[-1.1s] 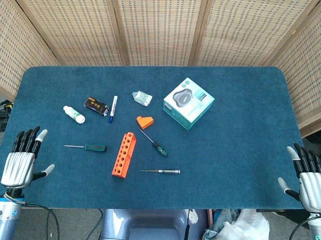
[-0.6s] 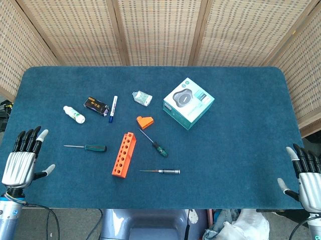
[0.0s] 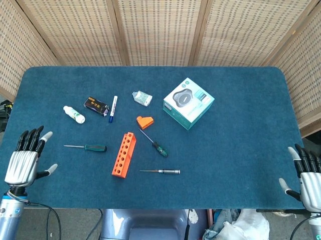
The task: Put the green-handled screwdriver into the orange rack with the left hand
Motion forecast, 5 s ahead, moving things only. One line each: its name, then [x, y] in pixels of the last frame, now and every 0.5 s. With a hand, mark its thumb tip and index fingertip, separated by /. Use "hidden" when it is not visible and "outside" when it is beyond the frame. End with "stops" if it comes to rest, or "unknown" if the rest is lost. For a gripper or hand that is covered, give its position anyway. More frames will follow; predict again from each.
green-handled screwdriver: [87, 148] [87, 148] [87, 148] [87, 148] [87, 148] [87, 147] [88, 145] [94, 134] [99, 132] [111, 136] [125, 136]
left robot hand: [57, 165]/[52, 133] [68, 158]/[69, 134] [84, 154]/[87, 136] [92, 154]/[95, 138] [94, 155]/[97, 140] [97, 153]/[100, 141] [98, 151]/[99, 141] [100, 137]/[98, 129] [102, 136]/[98, 125] [114, 140]/[111, 128] [127, 140]/[124, 129]
right robot hand: [280, 179]/[289, 148] [281, 179]/[290, 148] [283, 178]/[293, 147] stops

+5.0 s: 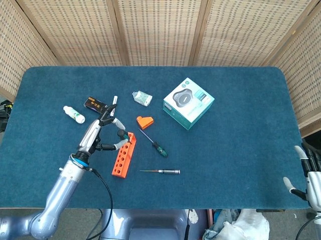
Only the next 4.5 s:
green-handled screwdriver: [125, 136] [124, 137] [121, 138] [121, 139] [121, 144] [122, 147] [123, 149] [124, 149] stops
left robot hand: [127, 140]/[124, 129] [127, 141]/[124, 130] [124, 141]/[121, 130] [124, 144]/[121, 133] [124, 147]/[121, 137] [123, 150]/[121, 140] [124, 151]/[121, 142] [124, 152]/[123, 141] [123, 148]/[123, 134] [114, 141]/[113, 122]

